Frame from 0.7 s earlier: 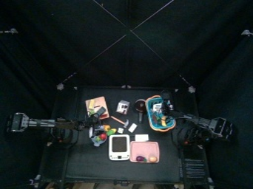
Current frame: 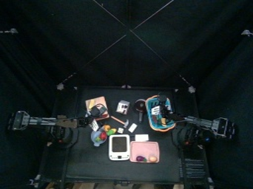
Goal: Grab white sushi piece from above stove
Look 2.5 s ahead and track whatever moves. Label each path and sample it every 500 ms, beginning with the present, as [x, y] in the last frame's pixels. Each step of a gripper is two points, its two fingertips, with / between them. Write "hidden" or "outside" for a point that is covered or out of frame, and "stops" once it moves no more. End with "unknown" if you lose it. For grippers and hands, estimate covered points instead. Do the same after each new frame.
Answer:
robot's left gripper: [103, 118]/[107, 125] [113, 122]/[117, 129] [118, 124]/[123, 131] [119, 126]/[124, 133] stops
robot's right gripper: [149, 107]/[156, 106] [148, 110]/[154, 107] [146, 117]/[151, 112] stops

